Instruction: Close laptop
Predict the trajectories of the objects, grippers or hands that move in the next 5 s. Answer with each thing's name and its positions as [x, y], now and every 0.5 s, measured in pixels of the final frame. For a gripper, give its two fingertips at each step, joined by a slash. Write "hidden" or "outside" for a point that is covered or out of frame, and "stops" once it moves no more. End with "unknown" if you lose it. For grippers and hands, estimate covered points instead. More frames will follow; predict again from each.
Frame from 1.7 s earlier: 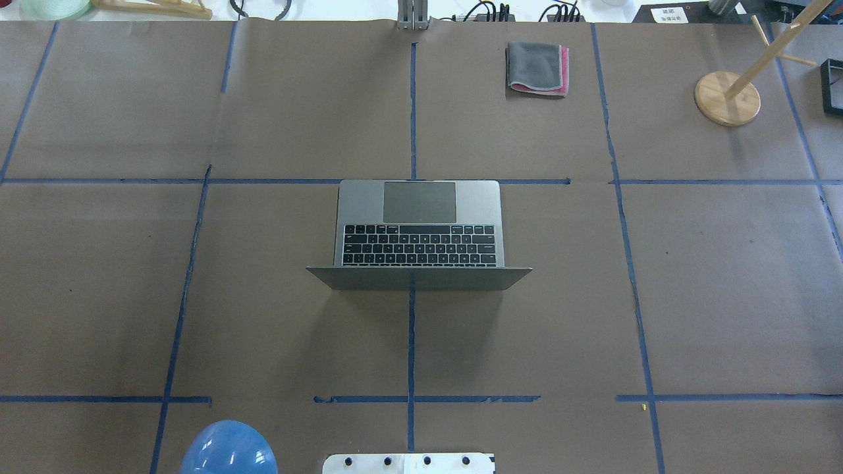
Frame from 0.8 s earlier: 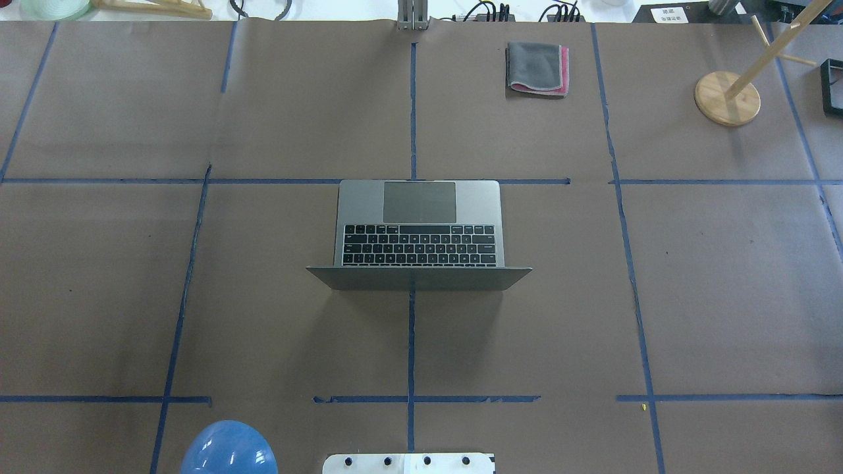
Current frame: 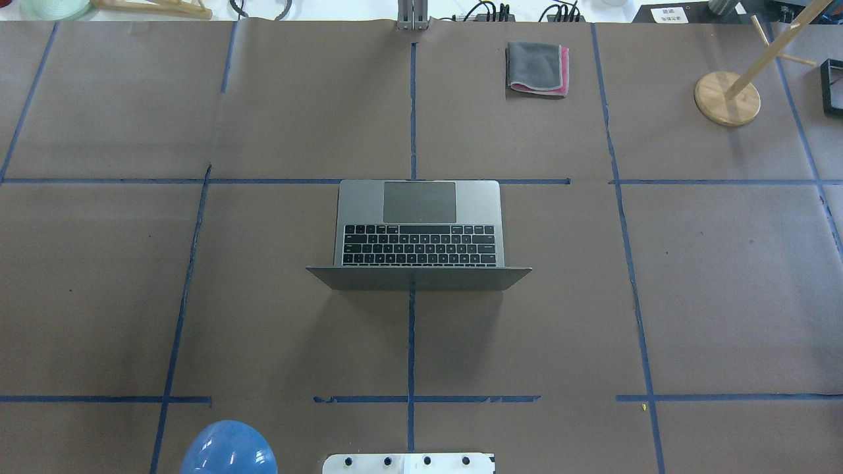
robot's left gripper: outside outside outside [73, 165]/[134, 147] [201, 209]/[244, 191] [281, 255]/[281, 254] [326, 298]/[327, 298] [344, 310]/[345, 310] [357, 319]/[358, 319] [354, 303]/[355, 302] [347, 263]/[348, 263]
robot's right gripper: outside outside outside outside [756, 188]/[794, 192] [659, 248]/[659, 248] [556, 340]/[556, 340] [513, 370]/[513, 370] [501, 350]/[501, 350] [489, 313]/[489, 313] [482, 260]/[482, 260]

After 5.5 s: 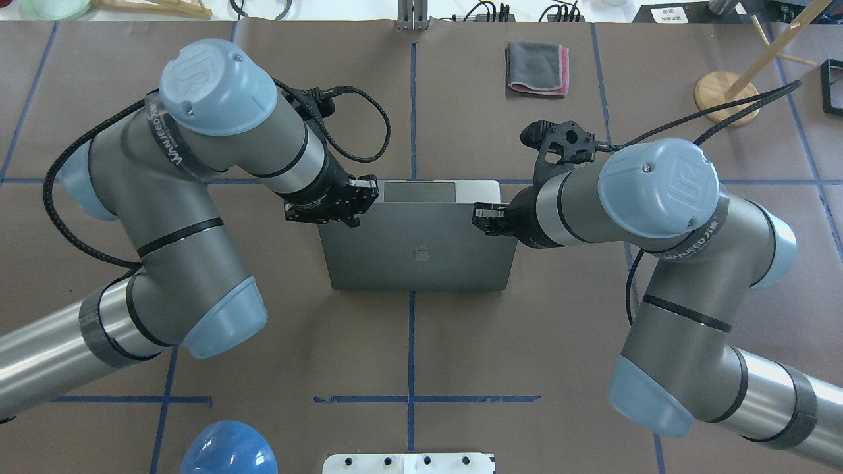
robot's left gripper: [354, 223]/[355, 223] [354, 200]/[354, 200] [355, 195]/[356, 194] [359, 192]/[359, 192] [358, 191]/[359, 191] [355, 194]/[355, 194] [353, 190]/[354, 190] [306, 155]/[325, 150] [172, 125]/[218, 115] [9, 132]/[56, 136] outside
robot's right gripper: [488, 229]/[488, 229] [479, 204]/[479, 204] [475, 178]/[475, 178] [467, 162]/[467, 162] [473, 146]/[473, 146] [479, 136]/[479, 136] [482, 131]/[482, 131] [506, 132]/[518, 135] [595, 175]/[642, 178] [762, 213]/[815, 202] outside

